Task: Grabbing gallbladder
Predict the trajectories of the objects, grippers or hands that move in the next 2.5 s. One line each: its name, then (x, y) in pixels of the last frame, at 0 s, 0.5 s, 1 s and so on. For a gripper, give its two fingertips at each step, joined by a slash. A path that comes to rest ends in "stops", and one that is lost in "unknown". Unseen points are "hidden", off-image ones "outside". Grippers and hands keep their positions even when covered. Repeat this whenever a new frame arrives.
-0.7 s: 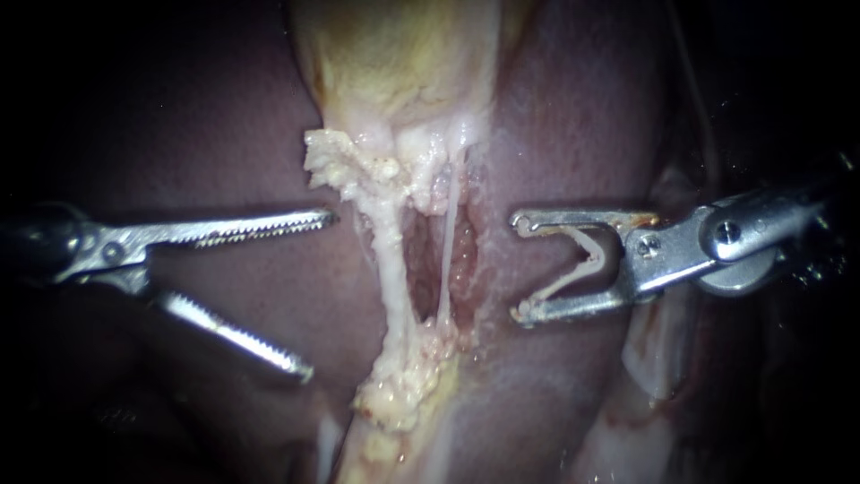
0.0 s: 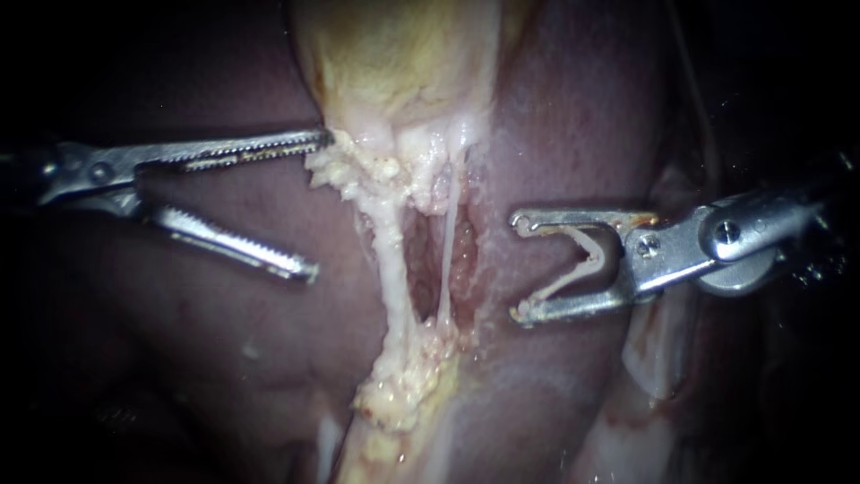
yellowish gallbladder: (398, 78) (400, 76) (400, 76) (396, 77) (391, 78) (378, 76)
left gripper: (327, 137)/(316, 273) (342, 110)/(337, 233) (345, 99)/(343, 200) (330, 112)/(329, 176) (315, 125)/(314, 152) (283, 126)/(281, 139)

